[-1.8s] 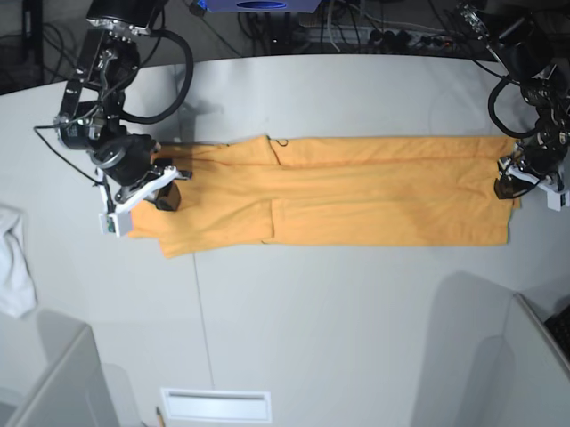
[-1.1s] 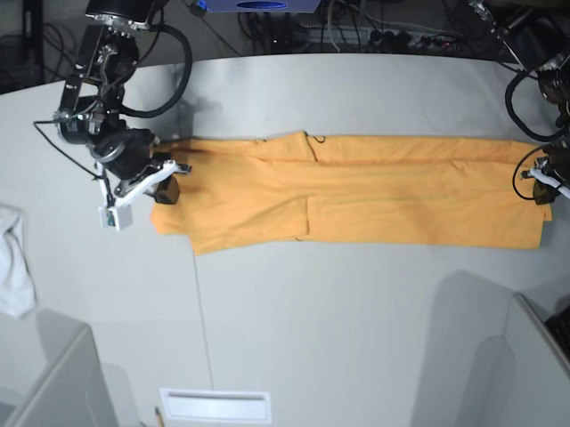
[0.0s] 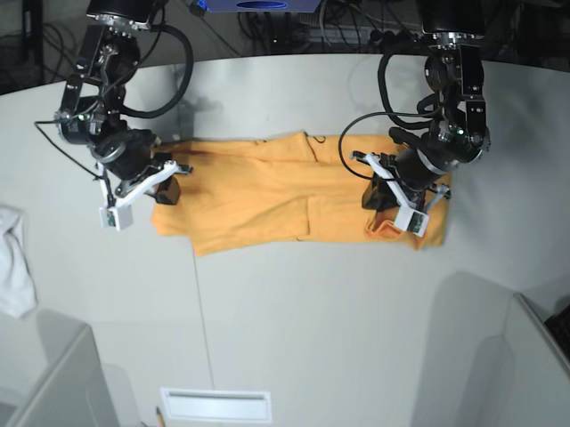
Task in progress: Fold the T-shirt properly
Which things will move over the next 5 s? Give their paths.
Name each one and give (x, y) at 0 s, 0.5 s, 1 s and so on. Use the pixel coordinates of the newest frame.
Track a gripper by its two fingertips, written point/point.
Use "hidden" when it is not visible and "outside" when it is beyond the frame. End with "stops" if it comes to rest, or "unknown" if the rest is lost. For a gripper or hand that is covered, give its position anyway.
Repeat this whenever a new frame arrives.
orange T-shirt: (301, 191) (299, 191) (297, 191) (297, 191) (297, 191) (297, 191) (297, 191) (300, 192) (308, 195) (316, 198) (327, 197)
robot's left gripper: (366, 207)/(363, 205) (340, 204)/(336, 203) (340, 199)/(337, 198) (348, 205)/(324, 195) (302, 197)/(266, 175) (453, 190)/(453, 190) (505, 151)/(505, 151) (469, 167)/(469, 167) (427, 185)/(427, 185) (391, 186)/(391, 186) (393, 183)/(392, 183)
robot's right gripper: (170, 207)/(170, 207) (170, 208)/(170, 208) (170, 208)/(170, 208) (170, 208)/(170, 208) (170, 211)/(169, 211) (149, 232)/(129, 207) (165, 218)/(145, 195) (210, 207)/(189, 194) (188, 215)/(186, 214) (232, 243)/(229, 243) (330, 226)/(327, 227)

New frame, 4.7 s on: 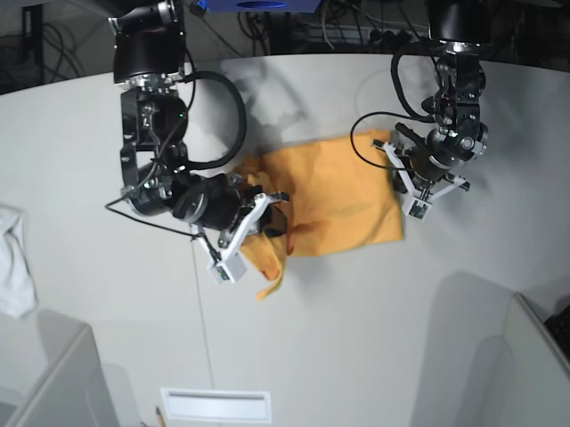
orange T-shirt: (319, 199) (331, 196) (336, 194) (337, 194) (337, 194) (338, 193) (340, 191) (342, 190) (342, 190) (338, 191) (310, 177)
robot's left gripper: (393, 188)/(393, 188) (393, 182)/(393, 182) (419, 171)/(419, 171) (523, 145)/(523, 145) (523, 147)/(523, 147) (521, 149)/(521, 149) (476, 161)/(476, 161) (472, 161)/(447, 165) (413, 174)/(390, 183) (382, 180)/(378, 182) (352, 197)/(348, 194)
robot's right gripper: (278, 237)/(275, 238) (355, 217)/(352, 217) (376, 202)/(356, 207) (407, 185)/(381, 195) (410, 216)/(389, 228) (355, 163)/(355, 163) (380, 168)/(380, 168) (300, 204)/(300, 204) (300, 196)/(300, 196) (229, 211)/(229, 211) (151, 194)/(151, 194)

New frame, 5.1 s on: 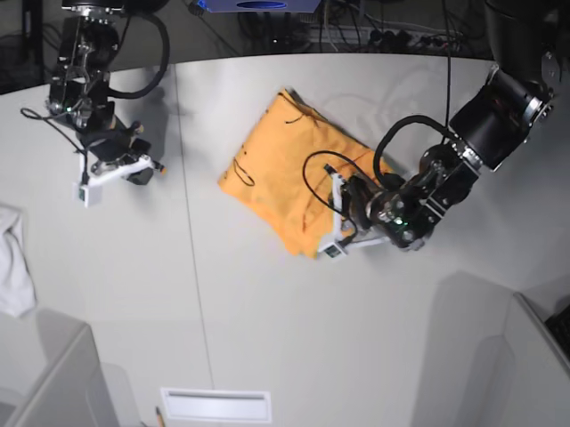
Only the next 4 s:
orange T-shirt: (303, 173) (279, 164) (269, 163) (271, 177) (273, 185) stops
robot's left gripper: (337, 198)/(333, 194) (282, 196)/(283, 189) (273, 198)/(274, 192) (263, 266)/(264, 227) (348, 304)/(324, 260) (417, 133)/(417, 133) outside outside outside
robot's right gripper: (141, 187)/(141, 187) (122, 165)/(122, 165) (122, 166)/(122, 166) (140, 172)/(140, 172) (143, 175)/(143, 175) (118, 120)/(118, 120) (166, 9)/(166, 9) outside outside

